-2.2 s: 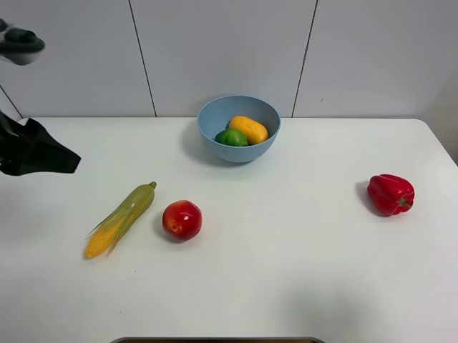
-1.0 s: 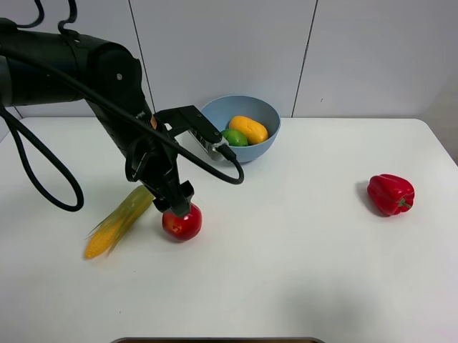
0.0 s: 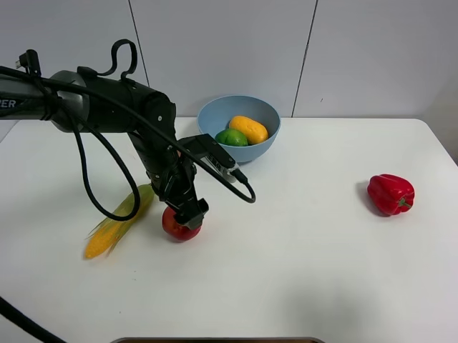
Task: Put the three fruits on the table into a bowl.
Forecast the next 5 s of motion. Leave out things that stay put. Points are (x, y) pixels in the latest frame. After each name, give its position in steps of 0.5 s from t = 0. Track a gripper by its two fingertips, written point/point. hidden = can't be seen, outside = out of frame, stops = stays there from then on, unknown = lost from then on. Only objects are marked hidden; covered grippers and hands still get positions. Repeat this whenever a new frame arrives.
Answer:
red apple: (182, 220) (183, 221) (187, 220) (185, 222) (185, 222) (183, 218) (200, 152) (211, 99) (226, 99) (229, 112) (227, 116)
black robot gripper: (194, 227)/(182, 205) (195, 235)/(183, 210) (197, 242)/(184, 213) (202, 239)/(182, 213) (201, 238)/(182, 214) (200, 234)/(179, 210) (219, 168)/(198, 145) (228, 115)/(209, 96) (241, 114)/(221, 96) (244, 129)/(222, 109) (243, 134)/(221, 113)

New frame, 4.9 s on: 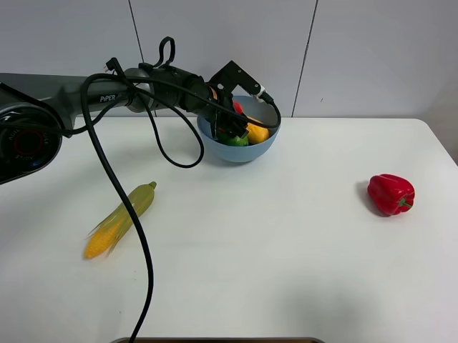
black robot gripper: (242, 135)/(221, 114) (245, 132)/(220, 112) (243, 134)/(220, 112) (225, 65)/(209, 50) (136, 34)/(123, 18) outside outside outside outside outside outside

